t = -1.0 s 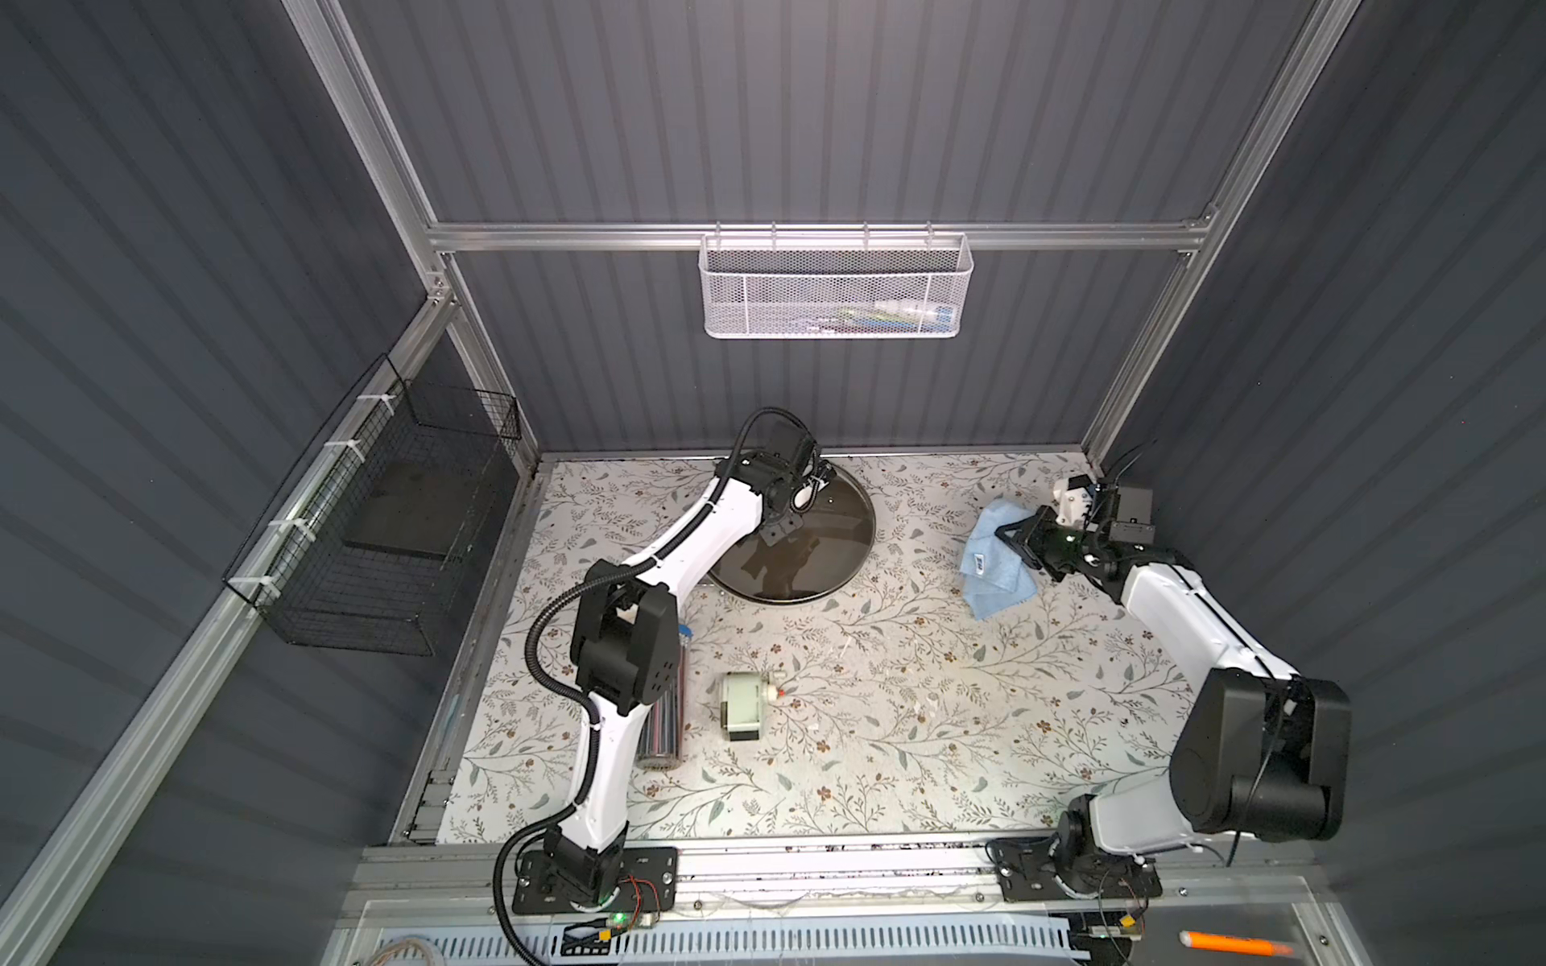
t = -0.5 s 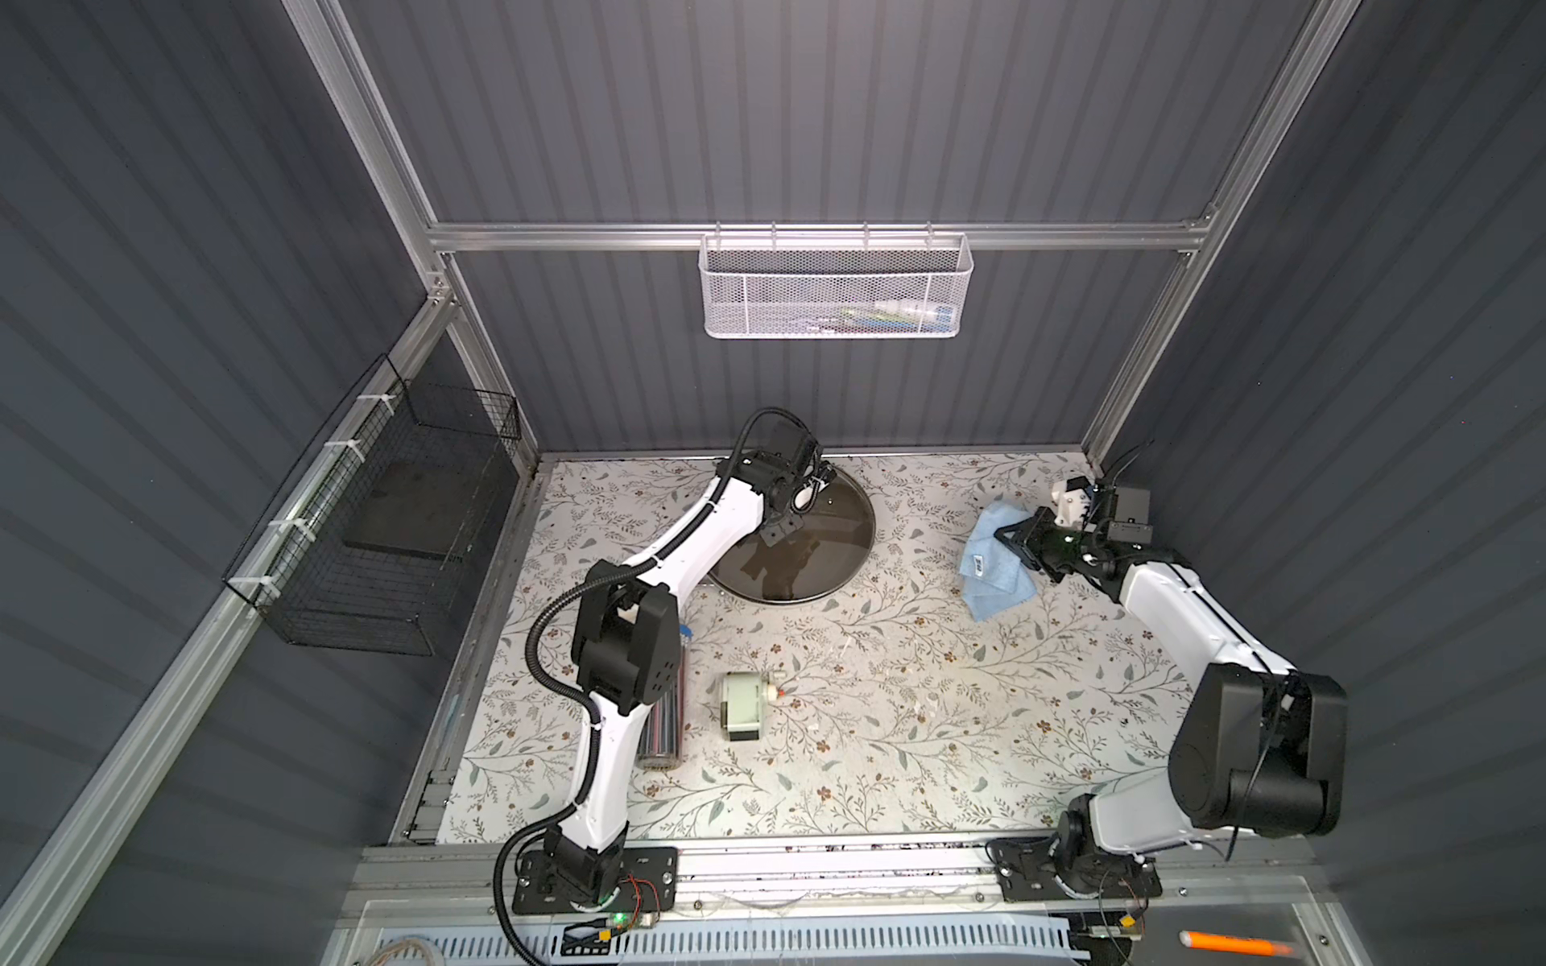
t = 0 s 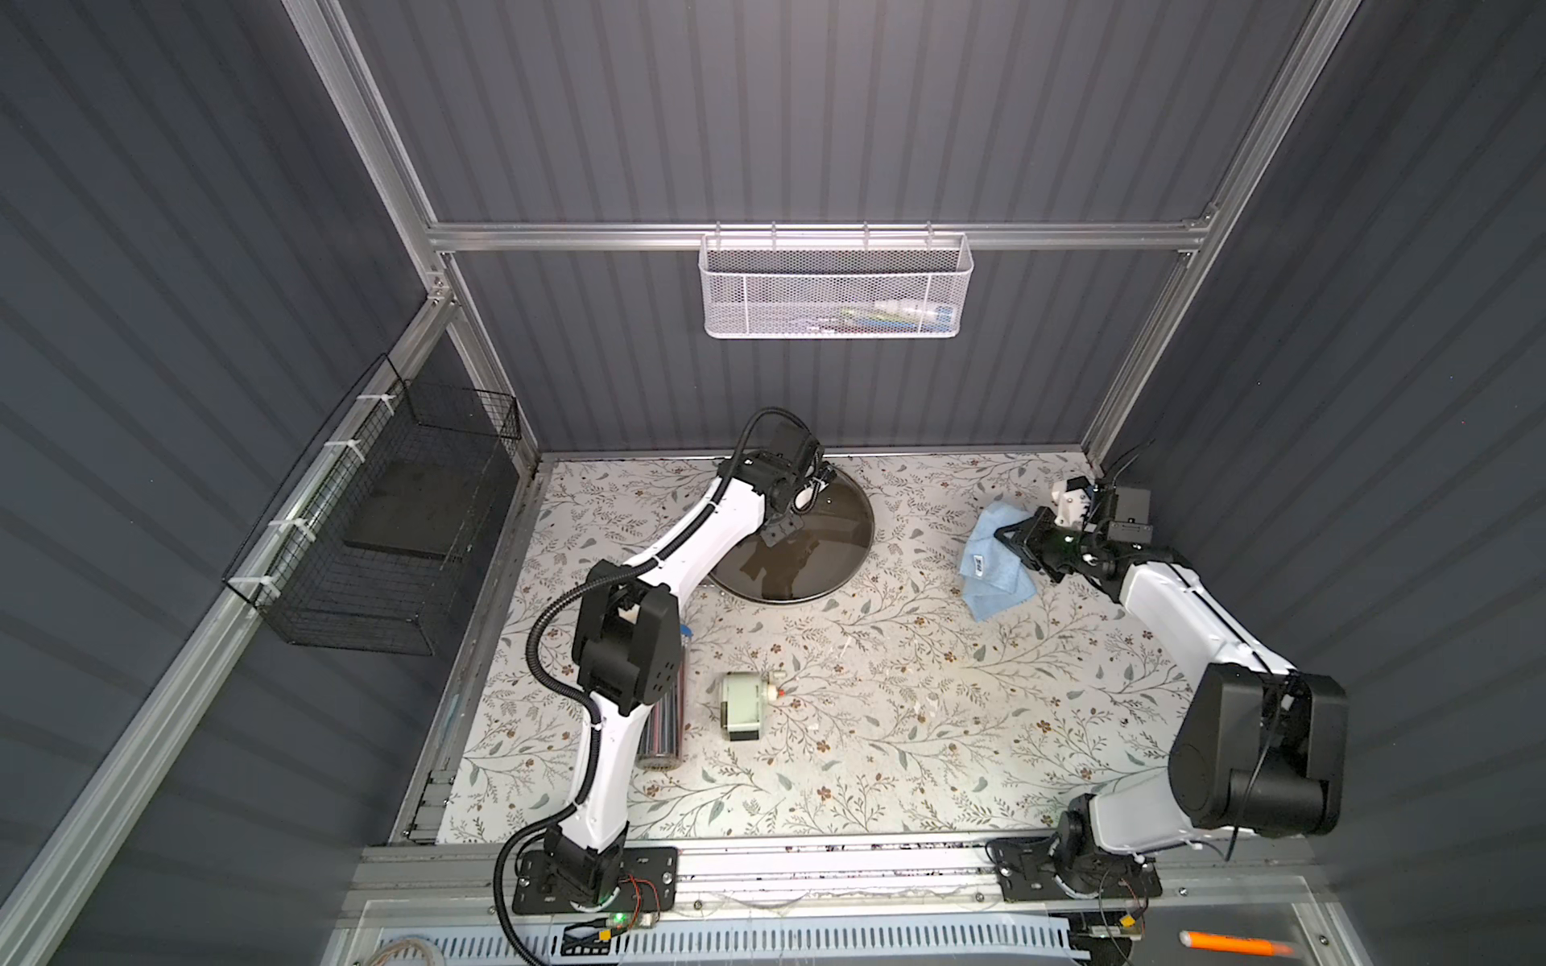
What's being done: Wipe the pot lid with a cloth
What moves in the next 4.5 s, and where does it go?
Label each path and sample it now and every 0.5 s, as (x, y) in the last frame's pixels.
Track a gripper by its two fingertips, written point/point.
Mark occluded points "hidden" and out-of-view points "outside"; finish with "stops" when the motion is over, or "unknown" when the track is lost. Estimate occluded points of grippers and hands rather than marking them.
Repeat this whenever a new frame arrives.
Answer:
left gripper: (780, 526)/(797, 510) (778, 526)/(795, 510) (778, 526)/(795, 510) (778, 526)/(795, 510) (777, 529)/(800, 507) (769, 530)/(792, 501) (728, 532)/(735, 505) (677, 560)/(674, 529) (649, 599)/(642, 563) (655, 611)/(647, 575)
right gripper: (998, 531)/(1007, 543) (998, 531)/(1007, 543) (998, 531)/(1007, 543) (998, 531)/(1007, 543) (998, 531)/(1007, 543) (999, 527)/(1006, 542) (1006, 509)/(999, 535) (1029, 536)/(1013, 567) (1041, 578)/(1025, 609) (1029, 580)/(1014, 609)

